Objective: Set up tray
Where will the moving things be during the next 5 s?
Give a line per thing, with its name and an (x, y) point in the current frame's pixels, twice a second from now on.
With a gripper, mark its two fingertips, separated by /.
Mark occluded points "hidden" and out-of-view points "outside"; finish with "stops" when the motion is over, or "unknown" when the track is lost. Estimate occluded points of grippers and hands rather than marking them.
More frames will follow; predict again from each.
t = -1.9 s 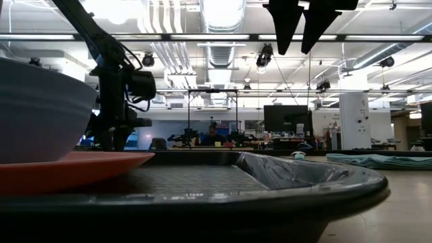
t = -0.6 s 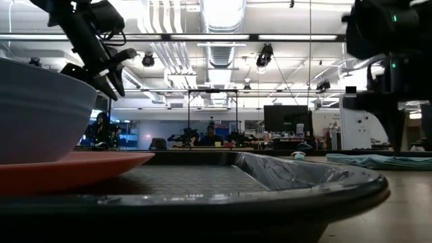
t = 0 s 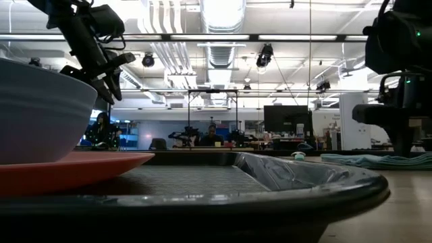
folded teal cloth: (380, 161) (373, 160) (310, 123) (248, 85) (217, 89) (187, 92) (160, 118) (200, 147) (241, 153) (228, 160) (203, 168)
robot's left gripper: (113, 102)/(119, 100) (113, 103)/(118, 101) (112, 99)/(118, 96) (100, 88)/(106, 84) (66, 102)/(73, 99) (67, 107)/(73, 104) stops
robot's right gripper: (408, 177)/outside (389, 172)/(391, 172) (325, 129)/(326, 130) (255, 53)/(256, 53) (201, 125)/(202, 125) (150, 34)/(151, 35) (198, 125)/(200, 126) (254, 137)/(256, 137) (289, 145)/(291, 145) (217, 132)/(220, 133) (229, 139)/(278, 158)

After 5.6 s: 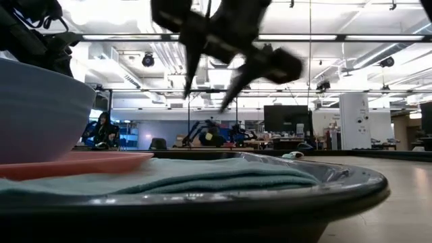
metal fork: hidden hidden hidden hidden hidden hidden hidden hidden (160, 89) (193, 74) (194, 92)
robot's left gripper: (72, 101)/(77, 98) (91, 128)/(97, 124) (104, 139)/(119, 134) (107, 151)/(123, 151) (107, 155)/(117, 155) (111, 158)/(115, 158) (109, 162)/(110, 162) (125, 131)/(125, 131) (167, 91)/(167, 91) (205, 83)/(206, 83) (206, 113)/(208, 112)
robot's right gripper: (187, 100)/(217, 113) (213, 89)/(232, 96) (233, 93)/(245, 96) (241, 98)/(250, 100) (240, 98)/(250, 100) (244, 103)/(253, 104) (255, 115)/(264, 115) (249, 87)/(259, 87) (302, 88)/(314, 92) (331, 77)/(342, 88) (341, 72)/(348, 83)

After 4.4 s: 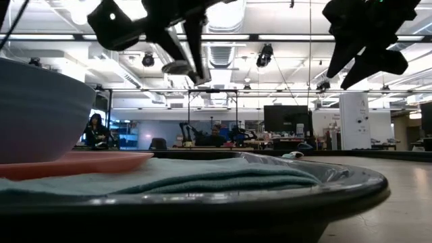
metal fork: (184, 72) (204, 87) (165, 112) (159, 144) (169, 172) stops
robot's left gripper: (198, 82)/(199, 81) (210, 109)/(211, 109) (171, 136)/(173, 135) (173, 146)/(175, 146) (161, 151)/(178, 151) (209, 62)/(222, 58) (187, 22)/(196, 19) (131, 41)/(136, 37) (119, 67)/(124, 61) (125, 59)/(130, 54) (126, 58)/(130, 52)
robot's right gripper: (329, 78)/(341, 89) (340, 72)/(347, 83) (343, 73)/(347, 83) (348, 83)/(352, 92) (349, 83)/(352, 92) (311, 84)/(319, 91) (266, 135)/(277, 138) (255, 146)/(267, 146) (258, 151)/(271, 152) (265, 160)/(279, 161) (270, 162)/(275, 162)

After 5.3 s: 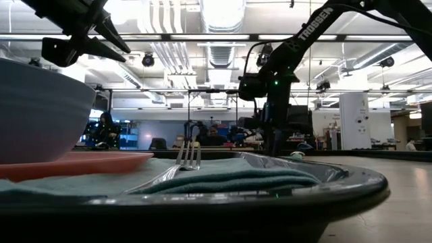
metal knife: hidden (275, 142) (256, 123) (241, 99) (213, 82) (184, 93) (226, 76) (227, 134) (196, 142) hidden hidden
robot's left gripper: (126, 58)/(130, 53) (125, 59)/(129, 53) (126, 60)/(130, 54) (126, 67)/(130, 62) (120, 62)/(124, 55) (127, 39)/(129, 32) (124, 42)/(126, 35) stops
robot's right gripper: (272, 162)/(273, 162) (266, 141)/(267, 141) (251, 123)/(252, 124) (239, 109)/(241, 109) (209, 86)/(211, 87) (173, 137)/(176, 140) (214, 108)/(218, 110) (215, 148)/(219, 149) (195, 151)/(199, 152) (187, 148)/(213, 159) (255, 103)/(277, 108)

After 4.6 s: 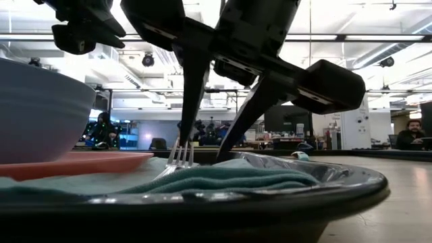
spoon with mint-green handle: (300, 156) (300, 156) (300, 156) (300, 156) (300, 156) (299, 156) (283, 137) (243, 89) (210, 45) (205, 19) (204, 11)
robot's left gripper: (124, 44)/(125, 37) (125, 42)/(127, 35) (126, 42)/(128, 35) (126, 53)/(128, 47) (134, 59)/(136, 54) (133, 60)/(136, 55) (134, 56)/(137, 52) (139, 51)/(141, 46) (175, 46)/(179, 34) (195, 31)/(199, 8) (212, 23)/outside
robot's right gripper: (186, 145)/(215, 157) (272, 98)/(291, 99) (297, 112)/(305, 109) (302, 123)/(311, 123) (296, 148)/(313, 148) (293, 161)/(308, 161) (299, 162)/(303, 162) (237, 97)/(240, 100) (205, 41)/(208, 46) (201, 17)/(204, 24) (200, 9)/(202, 15)

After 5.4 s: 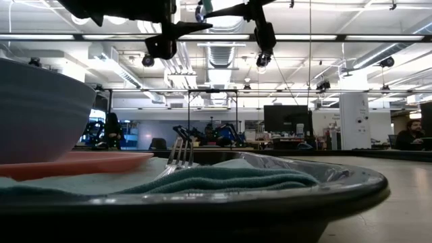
spoon with mint-green handle: (204, 9) (204, 10) (205, 9) (205, 9) (204, 8) (204, 7) (204, 6) (206, 7) (207, 17) (205, 39) (219, 47)
robot's left gripper: (212, 24)/(214, 0) (208, 21)/(209, 10) (201, 24)/(202, 16) (201, 19)/(201, 10) (199, 20)/outside (203, 24)/(203, 5) (209, 19)/outside (211, 17)/(211, 1) (211, 19)/(211, 15) (206, 50)/(207, 47) (217, 44)/(218, 41)
robot's right gripper: (201, 8)/(203, 15) (201, 8)/(204, 14) (201, 4)/(204, 12) (201, 5)/(204, 12) (201, 6)/(204, 13) (201, 5)/(203, 12) (200, 2)/(203, 9) (202, 2)/(204, 9) (206, 16)/(212, 29) (213, 19)/(223, 38) (222, 32)/(233, 48)

